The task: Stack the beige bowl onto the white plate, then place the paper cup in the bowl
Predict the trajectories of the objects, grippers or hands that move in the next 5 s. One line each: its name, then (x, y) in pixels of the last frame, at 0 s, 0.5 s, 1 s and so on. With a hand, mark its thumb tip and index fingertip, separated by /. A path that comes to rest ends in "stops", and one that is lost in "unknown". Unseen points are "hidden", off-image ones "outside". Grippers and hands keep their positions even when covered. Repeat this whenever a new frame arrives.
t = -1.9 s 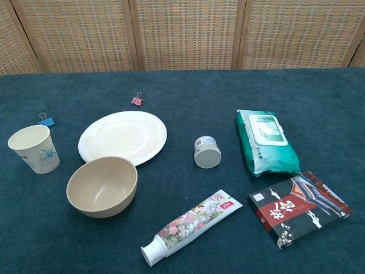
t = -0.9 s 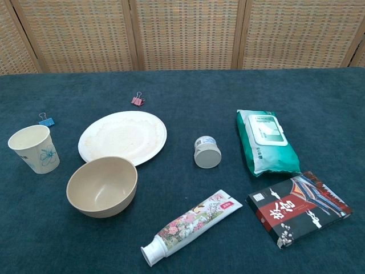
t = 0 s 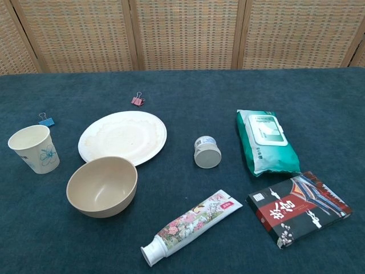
beige bowl: (102, 187) (102, 187) (102, 187) (102, 187) (102, 186) (104, 183) (99, 170) (95, 136) (102, 124) (113, 124) (115, 126)
five-fingered robot hand: outside (22, 200)/(40, 172) (45, 195)/(58, 178) (52, 198)/(64, 184) (66, 199)/(76, 189) (75, 197)/(79, 193) (73, 180)/(76, 177) (71, 144)/(74, 140) (82, 130)/(85, 126) (96, 130)/(104, 118) (97, 136)/(114, 97)

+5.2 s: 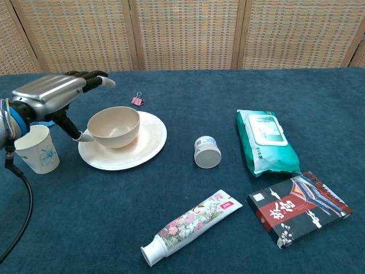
white paper cup with blue flower: (35, 150) (35, 150) (35, 150) (35, 150) (35, 150) (35, 150) (35, 150) (35, 150) (35, 146) (44, 121) (75, 100)
five-fingered robot hand: (93, 139)/(114, 85) (51, 116)/(71, 47) outside outside outside (0, 142)/(0, 123) (1, 150)/(5, 137) (10, 154)/(19, 144) (20, 150)/(21, 146) (28, 125)/(29, 121) (60, 101)/(61, 96)

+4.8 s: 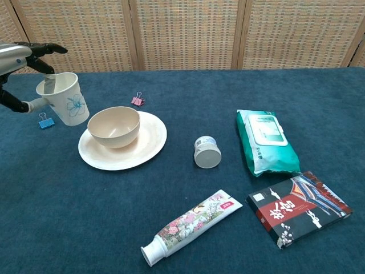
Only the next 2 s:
white paper cup with blue flower: (64, 99) (92, 101) (111, 118) (113, 121) (114, 122)
five-fingered robot hand: (48, 100)/(48, 95) (78, 101)/(79, 96) (101, 118)/(102, 114) (97, 119)/(112, 86) (94, 119)/(117, 68)

